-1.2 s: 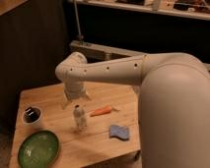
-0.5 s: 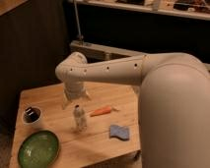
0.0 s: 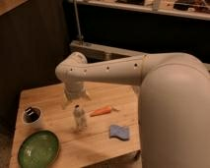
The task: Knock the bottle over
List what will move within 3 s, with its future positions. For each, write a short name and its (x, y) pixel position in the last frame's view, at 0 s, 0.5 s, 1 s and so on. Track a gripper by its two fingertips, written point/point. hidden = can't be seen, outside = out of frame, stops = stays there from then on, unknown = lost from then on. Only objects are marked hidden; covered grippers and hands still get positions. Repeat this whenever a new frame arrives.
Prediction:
clear plastic bottle: (80, 118) (80, 118) (80, 118) (80, 118) (80, 118) (80, 118) (74, 120)
robot's right gripper: (65, 106)/(88, 98) (65, 106)/(88, 98) (65, 106)/(88, 98) (69, 104)/(91, 97) (88, 101)/(107, 99) (94, 105)/(99, 104) (77, 107)/(78, 107)

